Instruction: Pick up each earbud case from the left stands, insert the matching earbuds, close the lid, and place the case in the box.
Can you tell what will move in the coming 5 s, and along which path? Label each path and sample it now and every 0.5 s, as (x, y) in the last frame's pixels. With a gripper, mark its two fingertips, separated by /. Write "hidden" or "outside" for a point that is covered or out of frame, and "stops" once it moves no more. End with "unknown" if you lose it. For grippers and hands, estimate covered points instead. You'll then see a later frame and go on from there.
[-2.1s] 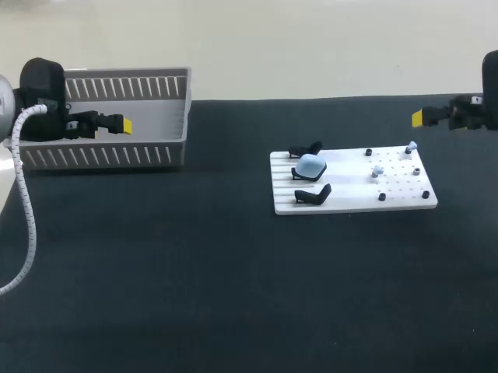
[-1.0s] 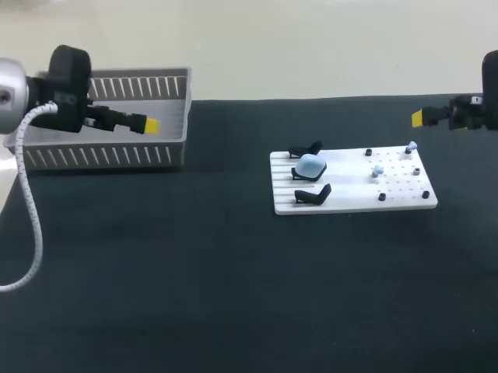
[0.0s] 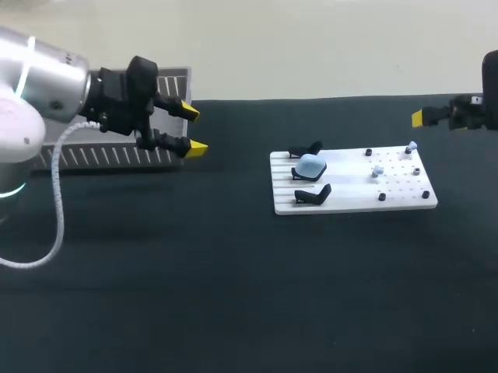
robot's left gripper: (195, 118)/(203, 151) (203, 120)/(209, 154) (240, 128)/(241, 161) (262, 150)/(263, 180) (271, 149)/(272, 179) (281, 156)/(281, 177) (288, 160)/(287, 179) (293, 160)/(291, 177) (296, 162)/(295, 177) (301, 163)/(299, 176) (305, 163)/(303, 176)

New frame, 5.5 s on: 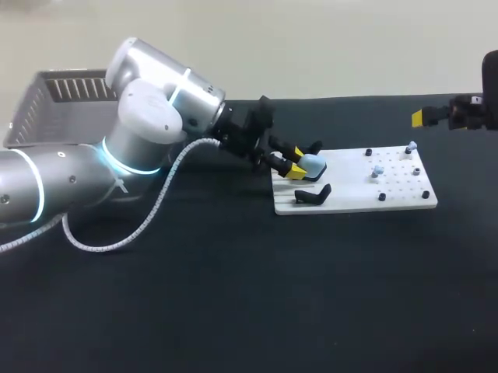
light blue earbud case: (310, 166) (311, 165) (309, 155) (306, 143) (303, 131) (305, 134) (308, 138) stops
robot's left gripper: (306, 165)/(304, 177) (307, 167)/(306, 176) (307, 157)/(306, 166) (301, 129)/(299, 140) (300, 127)/(299, 139) (305, 136)/(304, 149) stops
robot's right gripper: (415, 123)/(450, 126) (415, 123)/(450, 126) (415, 123)/(450, 126) (415, 123)/(450, 126) (415, 123)/(450, 126) (415, 123)/(450, 126) (415, 123)/(450, 126) (401, 132)/(435, 130) (370, 149)/(405, 143) (329, 150)/(371, 139) (318, 149)/(364, 137)

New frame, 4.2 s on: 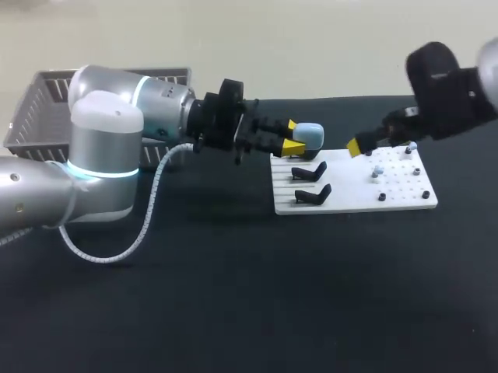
robot's right gripper: (353, 152)/(391, 143) (322, 151)/(365, 140) (317, 148)/(363, 136) (314, 143)/(361, 132) (315, 137)/(362, 127) (328, 130)/(377, 117) (378, 136)/(429, 121) (397, 136)/(442, 117) (396, 143)/(437, 126) (395, 148)/(435, 133) (400, 151)/(429, 140)

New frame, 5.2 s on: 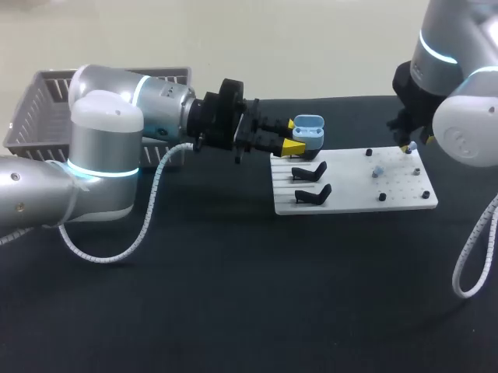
light blue earbud: (412, 146) (412, 146) (412, 146) (412, 146) (412, 146) (411, 144) (404, 145) (398, 146) (385, 138) (351, 132) (331, 130)
robot's right gripper: (405, 149)/(423, 142) (405, 148)/(421, 142) (407, 148)/(422, 144) (407, 151)/(421, 147) (409, 151)/(418, 148) (407, 145)/(415, 143) (397, 150)/(405, 148) (389, 150)/(398, 148) (385, 146)/(395, 144) (349, 132)/(361, 134) (325, 132)/(336, 134)

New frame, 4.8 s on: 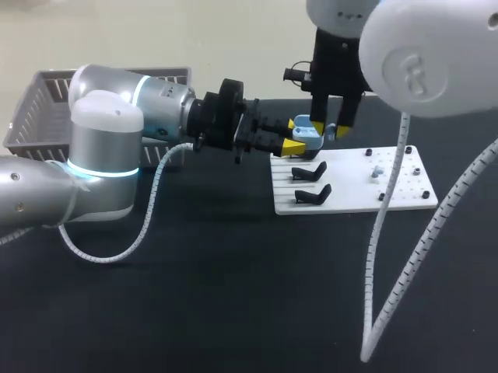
light blue earbud: (330, 132) (331, 126) (313, 119) (310, 119) (308, 119) (309, 121) (310, 123) (311, 125) (312, 127) stops
robot's right gripper: (326, 133)/(337, 135) (325, 127)/(336, 130) (313, 118)/(323, 123) (309, 114)/(318, 118) (309, 117)/(318, 122) (306, 120)/(314, 125) (308, 124)/(316, 128) (311, 122)/(319, 127) (312, 124)/(320, 129) (298, 117)/(323, 133) (308, 118)/(359, 144)

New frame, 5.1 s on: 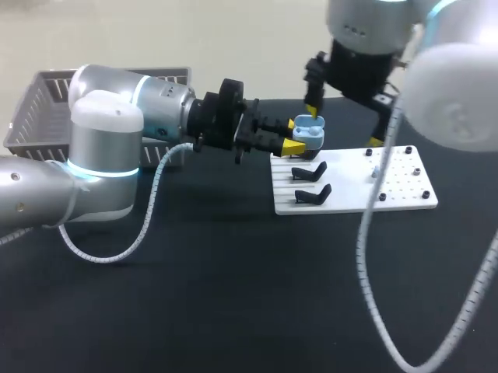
light blue earbud: (378, 170) (378, 170) (378, 170) (378, 170) (378, 170) (378, 170) (378, 170) (378, 170) (378, 170) (383, 143) (388, 115)
robot's right gripper: (320, 118)/(371, 144) (362, 125)/(408, 145) (370, 147)/(408, 162) (370, 158)/(399, 169) (369, 162)/(395, 172) (371, 167)/(391, 176) (370, 167)/(389, 175) (372, 169)/(389, 176) (375, 171)/(384, 175) (377, 159)/(385, 162) (392, 119)/(400, 124)

